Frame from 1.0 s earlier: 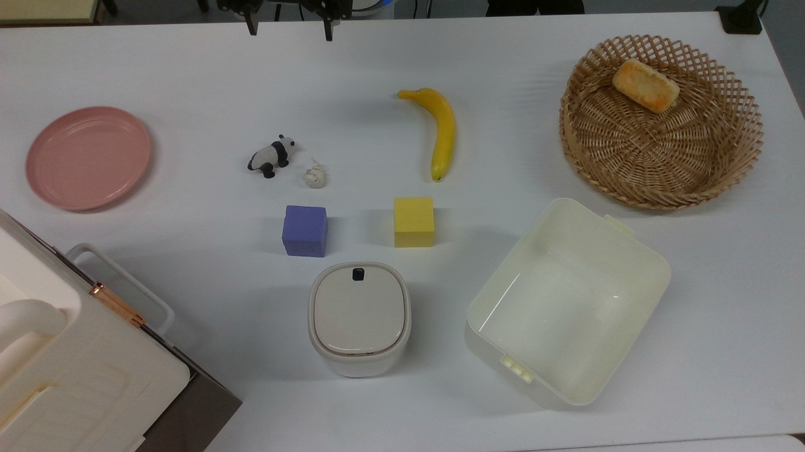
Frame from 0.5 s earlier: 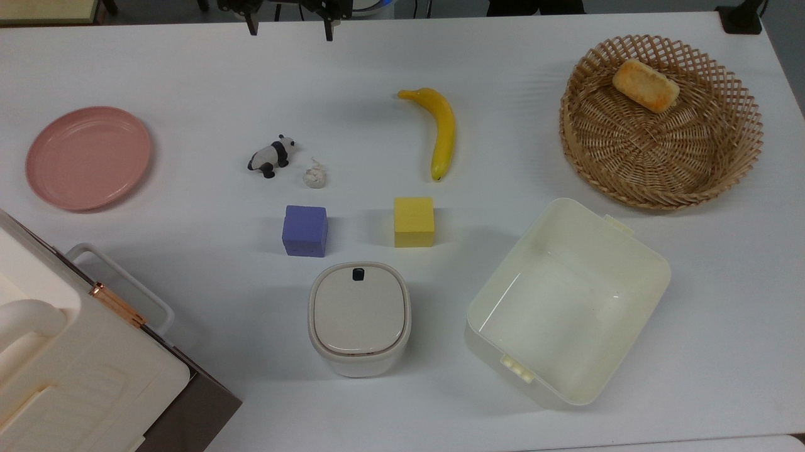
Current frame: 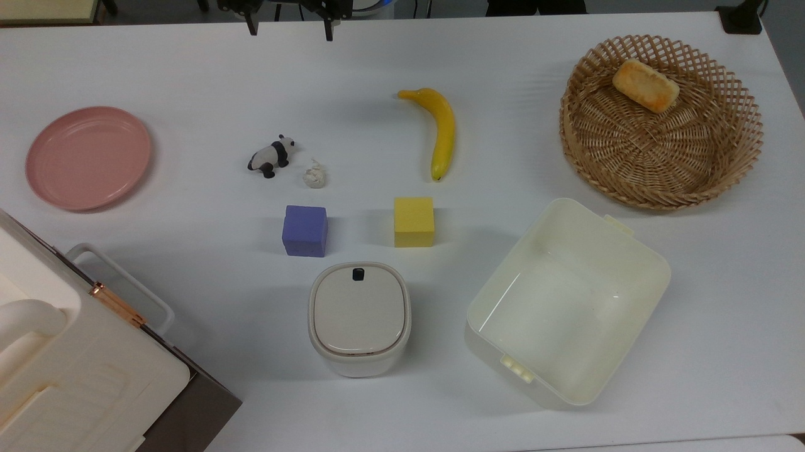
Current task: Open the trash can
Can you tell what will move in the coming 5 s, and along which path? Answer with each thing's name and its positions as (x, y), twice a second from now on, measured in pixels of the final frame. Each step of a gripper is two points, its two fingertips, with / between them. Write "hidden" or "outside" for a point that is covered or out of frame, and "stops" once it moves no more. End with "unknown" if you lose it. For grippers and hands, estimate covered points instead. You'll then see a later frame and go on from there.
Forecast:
black robot gripper: (254, 34)/(330, 39) (258, 34)/(335, 39) (271, 35)/(349, 38) (279, 37)/(353, 40) (303, 44)/(330, 45) (313, 55)/(320, 55) (330, 122)/(337, 122) (344, 198)/(351, 198) (351, 261)/(357, 261) (353, 285)/(360, 285) (353, 279)/(360, 279)

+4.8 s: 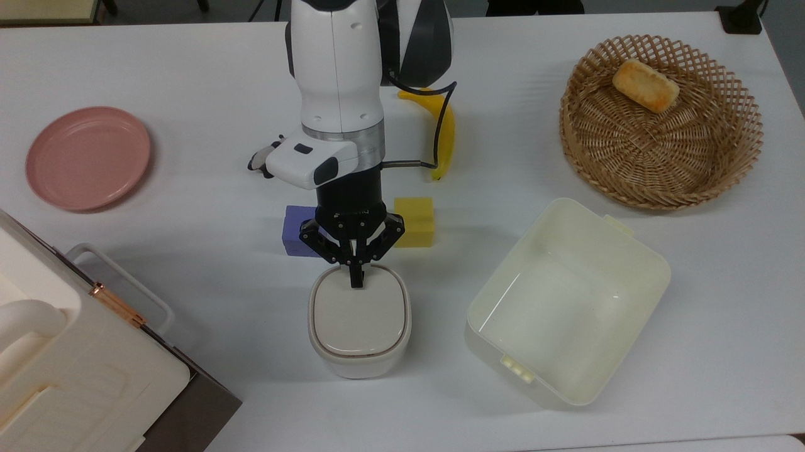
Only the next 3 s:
black robot gripper: (353, 286)/(360, 286) (353, 261)/(361, 261) (342, 173)/(350, 173) (322, 87)/(328, 87) (287, 60)/(336, 61) (263, 39)/(342, 39) (263, 33)/(341, 33)

